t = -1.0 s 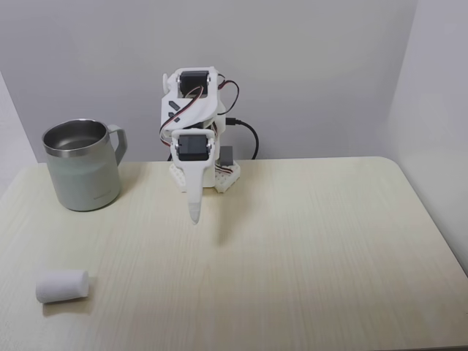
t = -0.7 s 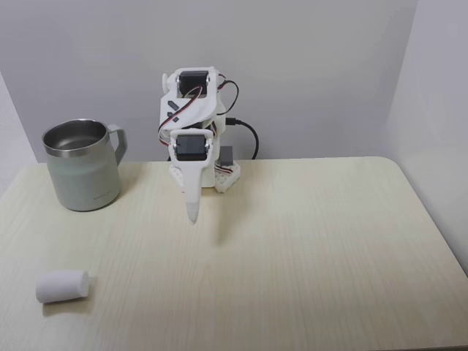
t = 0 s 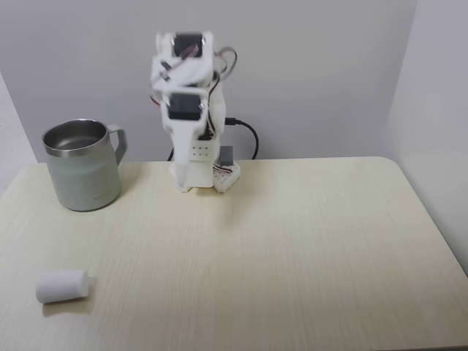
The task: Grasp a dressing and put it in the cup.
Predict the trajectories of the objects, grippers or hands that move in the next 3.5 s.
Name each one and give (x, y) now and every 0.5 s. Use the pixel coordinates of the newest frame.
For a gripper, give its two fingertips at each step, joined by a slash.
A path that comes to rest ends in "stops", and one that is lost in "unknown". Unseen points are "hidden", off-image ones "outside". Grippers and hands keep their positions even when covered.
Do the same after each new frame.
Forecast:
white gauze roll: (63, 286) (63, 286) (63, 286) (63, 286) (69, 281) (71, 221) (70, 148) (70, 105)
white robot gripper: (181, 186)/(182, 182) (92, 185)/(98, 178) (34, 255)/(48, 227) (42, 302)/(52, 268) (60, 299)/(64, 274) (64, 236)/(68, 219) (64, 161)/(68, 149) (64, 116)/(69, 108)

